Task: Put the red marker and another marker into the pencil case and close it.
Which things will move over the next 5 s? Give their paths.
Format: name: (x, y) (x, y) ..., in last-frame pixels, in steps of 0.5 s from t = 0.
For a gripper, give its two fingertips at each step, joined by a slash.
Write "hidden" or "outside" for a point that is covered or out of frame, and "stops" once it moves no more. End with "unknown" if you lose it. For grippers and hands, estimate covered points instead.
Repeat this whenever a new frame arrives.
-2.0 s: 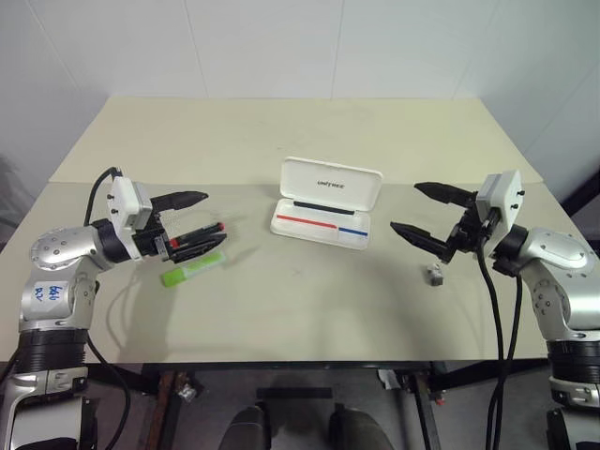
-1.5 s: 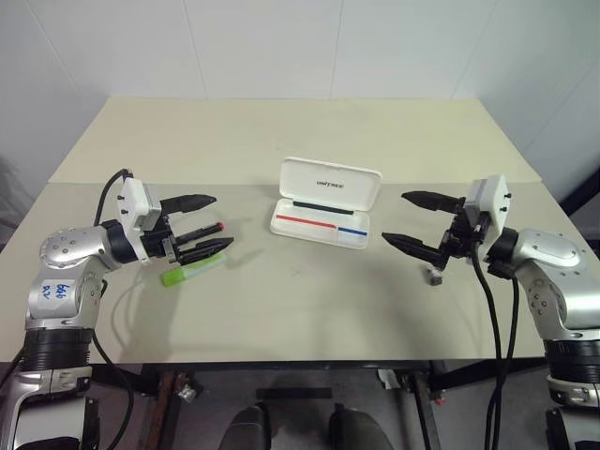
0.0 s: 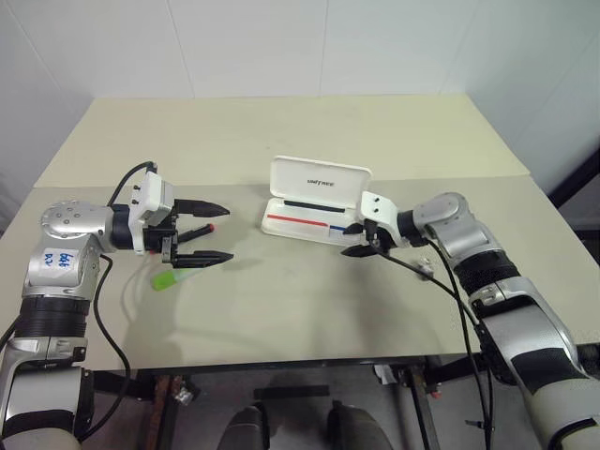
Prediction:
white pencil case: (317, 202) (317, 199) (321, 217) (324, 239) (321, 247) stops
left gripper: (230, 213)/(233, 256) (230, 211)/(234, 254) (228, 213)/(233, 256) (228, 216)/(233, 259) (234, 217)/(239, 261) (230, 218)/(234, 262) (194, 225)/(203, 266) (157, 218)/(173, 250) (174, 226)/(193, 252) (180, 234)/(186, 242) (185, 227)/(190, 237)
right gripper: (342, 233)/(340, 252) (340, 237)/(338, 245) (348, 256)/(347, 264) (358, 279)/(357, 288) (352, 284)/(354, 292) (342, 289)/(348, 307) (345, 220)/(346, 267) (343, 193)/(337, 246) (348, 190)/(336, 242) (358, 188)/(343, 239) (358, 189)/(344, 239)

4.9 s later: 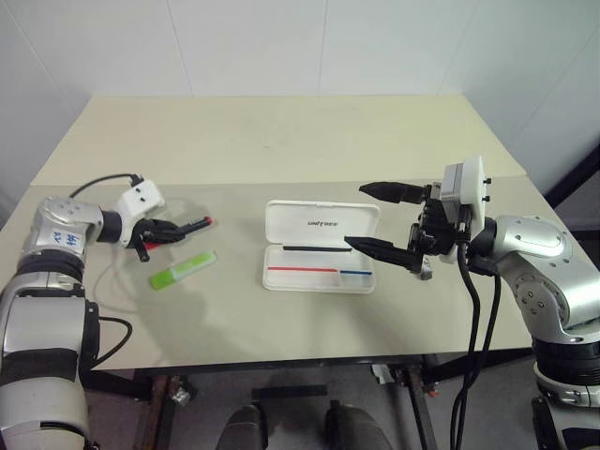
red and black marker: (178, 233) (204, 232) (282, 249) (311, 251) (317, 251) stops
green highlighter: (184, 271) (184, 271) (184, 271) (184, 271) (184, 271) (184, 271) (184, 271) (185, 270) (185, 269) (199, 265) (231, 262)
left gripper: (180, 228)/(186, 236) (205, 226)/(208, 238) (281, 242)/(284, 255) (310, 246)/(313, 258) (325, 241)/(327, 265) (322, 243)/(320, 280) (284, 241)/(283, 281) (240, 248)/(244, 282) (196, 255)/(205, 284) (194, 258)/(201, 279) (227, 253)/(231, 273)
right gripper: (359, 188)/(344, 238) (356, 193)/(344, 241) (366, 200)/(351, 246) (385, 210)/(368, 255) (394, 209)/(375, 255) (390, 208)/(372, 254) (384, 206)/(368, 253) (376, 208)/(361, 255) stops

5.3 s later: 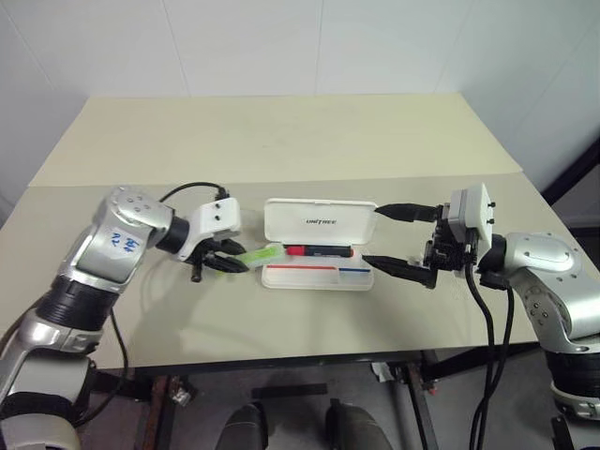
green highlighter: (250, 260) (296, 269) (295, 273) (299, 278) stops
small gray eraser: (420, 263) (420, 263) (420, 263) (420, 263) (420, 263) (420, 263) (420, 263) (405, 254) (372, 260) (352, 276) (352, 277)
left gripper: (247, 250)/(249, 269) (295, 261)/(295, 279) (295, 263)/(294, 281) (310, 253)/(307, 283) (295, 231)/(288, 275) (264, 222)/(259, 269) (252, 211)/(249, 259) (251, 211)/(249, 259) (252, 214)/(250, 262) stops
right gripper: (374, 210)/(361, 256) (386, 217)/(369, 262) (390, 218)/(371, 262) (396, 217)/(376, 258) (424, 235)/(397, 263) (435, 254)/(404, 272) (421, 254)/(401, 267) (402, 248)/(396, 255) (367, 254)/(364, 264) (342, 269)/(342, 281) (347, 245)/(345, 271)

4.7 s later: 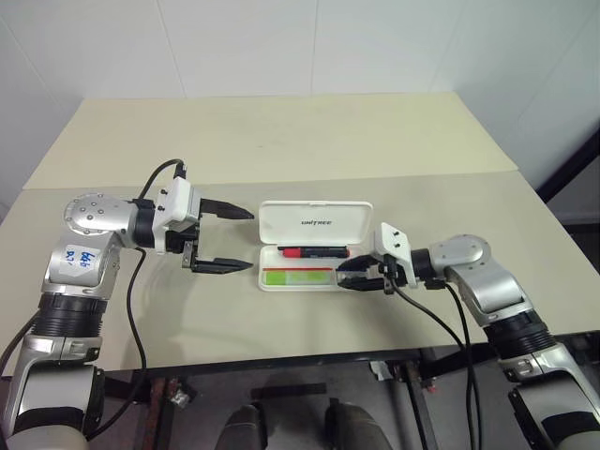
white pencil case: (319, 247) (319, 247) (319, 247) (319, 247) (319, 250) (318, 260) (318, 267) stops
left gripper: (255, 217)/(253, 265) (254, 213)/(254, 261) (246, 214)/(246, 242) (245, 206)/(245, 214) (256, 203)/(257, 205) (276, 238)/(277, 241) (296, 267)/(296, 270) (295, 263)/(295, 265) (293, 258)/(294, 261) (291, 259)/(291, 263) (281, 242)/(281, 247)
right gripper: (337, 269)/(337, 283) (353, 228)/(350, 264) (379, 205)/(370, 250) (394, 199)/(381, 243) (395, 197)/(380, 240) (394, 199)/(377, 241) (392, 202)/(374, 243) (390, 202)/(372, 242) (388, 202)/(370, 242) (387, 205)/(369, 246) (387, 208)/(369, 248)

